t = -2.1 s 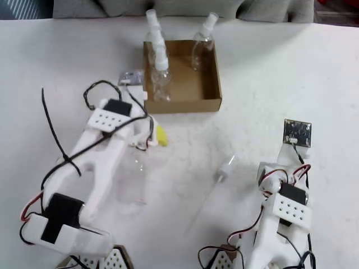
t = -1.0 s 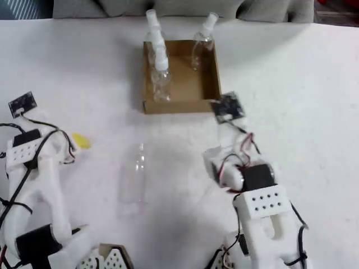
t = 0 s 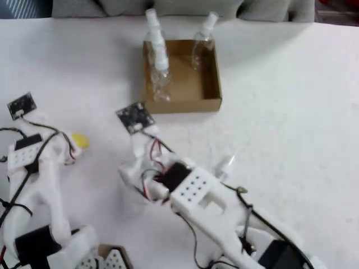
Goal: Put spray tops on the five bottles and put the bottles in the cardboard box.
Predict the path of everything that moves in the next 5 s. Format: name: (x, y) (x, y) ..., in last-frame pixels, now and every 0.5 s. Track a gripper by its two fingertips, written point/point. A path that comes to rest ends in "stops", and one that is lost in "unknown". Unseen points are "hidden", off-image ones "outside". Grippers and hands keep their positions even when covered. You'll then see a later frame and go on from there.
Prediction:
clear plastic bottle: (132, 180) (133, 180) (140, 178) (172, 168) (229, 159) hidden hidden hidden hidden hidden hidden
right gripper: (127, 174)/(145, 163) (123, 176)/(149, 167) (127, 171)/(151, 165) (157, 161)/(182, 154) (246, 161)/(271, 162) (292, 177)/(316, 185) (293, 178)/(317, 186) (295, 178)/(318, 187) (298, 176)/(321, 186) (298, 177)/(320, 188) (295, 179)/(316, 192)

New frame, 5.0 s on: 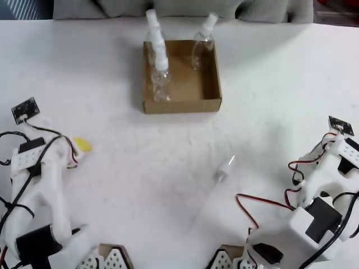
left gripper: (64, 160)/(92, 149) (64, 160)/(92, 149) (63, 160)/(91, 149) (63, 160)/(91, 149) (63, 160)/(91, 149) (63, 160)/(91, 149) (63, 160)/(91, 149) (63, 160)/(91, 149) (122, 139)/(154, 140) (211, 159)/(233, 177) (216, 162)/(235, 176)
right gripper: (295, 179)/(316, 192) (280, 174)/(303, 183) (281, 174)/(305, 182) (283, 171)/(306, 180) (282, 171)/(306, 180) (281, 172)/(304, 181) (282, 172)/(305, 181) (285, 170)/(308, 180) (315, 183)/(334, 198) (330, 189)/(346, 207) (330, 189)/(346, 207)

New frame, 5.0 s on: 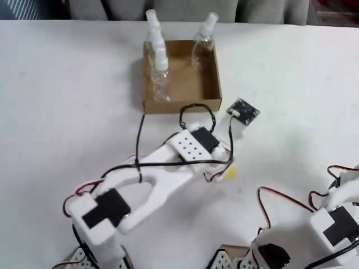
clear plastic bottle: hidden hidden hidden hidden hidden (292, 176) (245, 156) (196, 146) stops
white spray top with tube: (217, 184) (217, 184) (216, 184) (215, 184) hidden hidden (126, 65) (85, 43) (117, 46) (150, 48) (167, 58)
left gripper: (216, 161)/(235, 175) (219, 167)/(238, 179) (220, 168)/(235, 178) (218, 166)/(227, 172) (207, 152)/(217, 158) (179, 124)/(192, 126) (116, 51)/(141, 55) (64, 24)/(103, 22) (99, 26)/(134, 25) (134, 29)/(164, 28) (154, 43)/(179, 41)
right gripper: (330, 189)/(346, 207) (330, 189)/(346, 207) (330, 189)/(346, 207) (328, 189)/(344, 206) (313, 180)/(333, 194) (281, 159)/(308, 164) (224, 137)/(254, 130) (173, 139)/(199, 120) (173, 140)/(199, 122) stops

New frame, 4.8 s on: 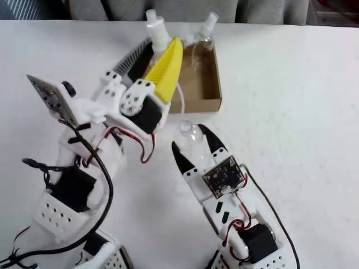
clear plastic bottle: (194, 145) (194, 145) (199, 143) (200, 145) (200, 146) (201, 146) (202, 144) (203, 143) (207, 141) (213, 130) (212, 112)
white spray top with tube: (165, 55) (169, 65) (185, 93) (187, 105) (190, 117) (190, 121) (197, 126) (198, 126) (203, 124) (211, 113) (212, 94)
left gripper: (152, 38)/(178, 36) (156, 53)/(181, 49) (175, 83)/(197, 83) (178, 97)/(199, 98) (181, 110)/(201, 112) (181, 114)/(202, 117) (185, 120)/(215, 126) (181, 126)/(217, 149) (164, 123)/(192, 144) (142, 118)/(153, 121) (135, 133)/(145, 137)
right gripper: (173, 142)/(199, 124) (173, 142)/(199, 124) (179, 141)/(204, 122) (179, 142)/(204, 123) (180, 143)/(204, 124) (181, 144)/(206, 125) (183, 140)/(210, 124) (184, 138)/(211, 124) (188, 135)/(215, 122) (195, 125)/(222, 113) (195, 107)/(223, 97)

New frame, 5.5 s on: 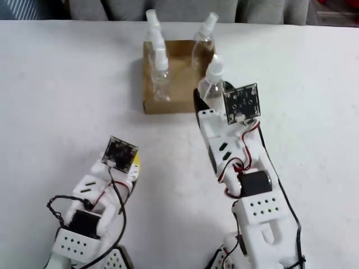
clear plastic bottle: (211, 94) (206, 83) (202, 74) (202, 67) (203, 61) (201, 62) (200, 64) (200, 64) (201, 65) (205, 71) (205, 71)
white spray top with tube: (213, 76) (208, 66) (205, 58) (205, 53) (205, 48) (204, 49) (203, 51) (203, 51) (204, 52) (208, 54) (208, 54)
right gripper: (195, 89)/(224, 81) (190, 75)/(218, 67) (188, 65)/(215, 58) (188, 59)/(215, 54) (189, 54)/(214, 49) (188, 57)/(213, 52) (188, 60)/(212, 53) (188, 59)/(211, 53) (190, 60)/(214, 54) (194, 63)/(227, 58) (193, 63)/(232, 59)

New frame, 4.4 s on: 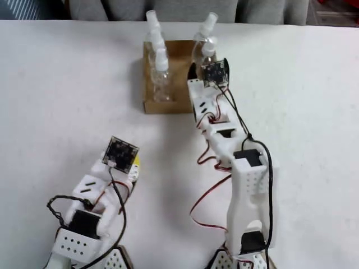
left gripper: (128, 150)/(138, 153) (128, 150)/(138, 153) (128, 150)/(138, 153) (128, 150)/(138, 153) (128, 150)/(138, 153) (128, 150)/(137, 153) (115, 160)/(124, 164) (113, 171)/(122, 174) (111, 181)/(119, 184) (111, 186)/(118, 189) (111, 186)/(118, 189)
right gripper: (194, 63)/(225, 58) (193, 63)/(231, 59) (194, 59)/(237, 57) (202, 53)/(249, 53) (221, 65)/(260, 66) (247, 97)/(255, 97) (240, 141)/(245, 141) (236, 169)/(242, 169) (233, 186)/(241, 186) stops

